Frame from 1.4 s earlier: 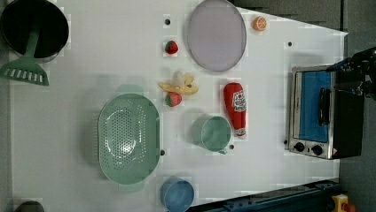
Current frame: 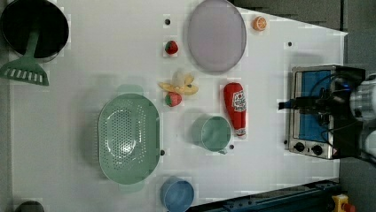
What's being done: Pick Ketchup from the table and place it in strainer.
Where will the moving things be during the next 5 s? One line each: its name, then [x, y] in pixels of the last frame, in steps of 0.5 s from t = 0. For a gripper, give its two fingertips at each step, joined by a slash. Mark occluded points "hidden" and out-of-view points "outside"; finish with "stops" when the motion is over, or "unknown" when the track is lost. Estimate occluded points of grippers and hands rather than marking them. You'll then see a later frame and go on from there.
red plush ketchup bottle: [236, 108] [236, 108] [236, 108] [235, 108] [238, 106] [258, 104] [296, 99] [307, 101] [250, 114] [192, 117] [153, 124]
black two-finger gripper: [280, 106]/[303, 105] [261, 108]/[284, 108] [241, 110]/[262, 109] [227, 116]/[246, 115] [230, 113]/[241, 112] [250, 110]/[261, 110] [285, 105]/[298, 105] [295, 106]/[309, 107] [238, 119]/[251, 119] [179, 124]/[193, 125] [140, 128]/[154, 128]

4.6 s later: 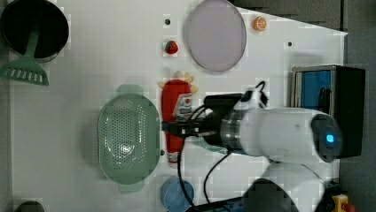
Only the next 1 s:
red plush ketchup bottle: [176, 118] [148, 127] [134, 131]
black two-finger gripper: [163, 126]/[177, 127] [135, 130]/[150, 130] [128, 129]/[148, 128]

